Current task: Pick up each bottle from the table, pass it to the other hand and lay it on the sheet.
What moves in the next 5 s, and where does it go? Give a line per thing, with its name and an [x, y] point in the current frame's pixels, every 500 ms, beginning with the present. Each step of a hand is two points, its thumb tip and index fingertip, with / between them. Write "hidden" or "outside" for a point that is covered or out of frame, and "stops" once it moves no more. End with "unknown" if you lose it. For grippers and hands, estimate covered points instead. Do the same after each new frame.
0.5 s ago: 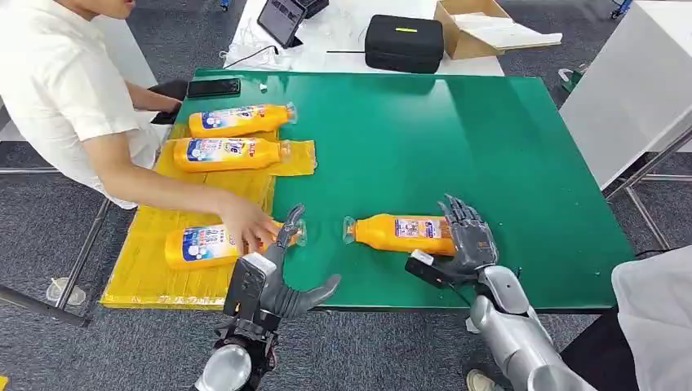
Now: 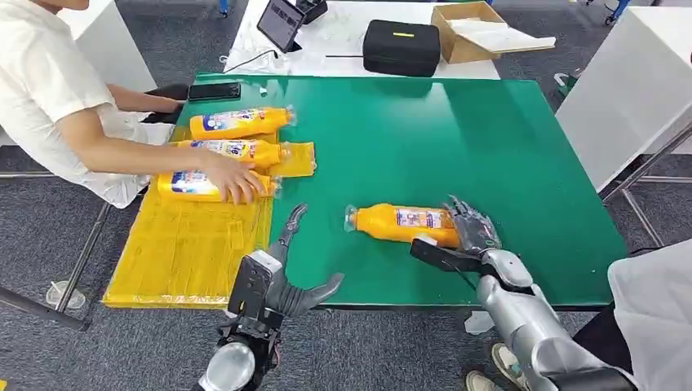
orange juice bottle: [404, 225] [408, 220] [412, 216] [382, 221] [343, 229] [318, 230] [306, 227] [295, 226] [285, 226] [263, 226] [202, 217]
orange juice bottle: [216, 186] [220, 176] [223, 166] stops
orange juice bottle: [229, 154] [232, 147] [236, 139] [234, 135] stops
left robot hand: [343, 275]/[304, 205] [343, 275]/[305, 205] [343, 274]/[306, 204] [336, 286]/[304, 227] [329, 278]/[296, 228] [329, 269]/[291, 223] [328, 260]/[292, 217] [324, 249]/[296, 210] [318, 242]/[298, 203] [291, 245]/[269, 199] [222, 238]/[186, 197]
right robot hand: [430, 247]/[444, 204] [432, 244]/[446, 206] [435, 240]/[448, 208] [398, 265]/[411, 219] [363, 274]/[376, 221] [341, 273]/[354, 220] [330, 273]/[343, 220] [320, 274]/[333, 221] [310, 280]/[324, 222] [335, 290]/[355, 214] [458, 254]/[502, 194]
human hand on the left: [255, 173]/[265, 192] [258, 163]/[268, 180] [261, 152]/[271, 168] [261, 93]/[267, 105] [268, 93]/[277, 102] stops

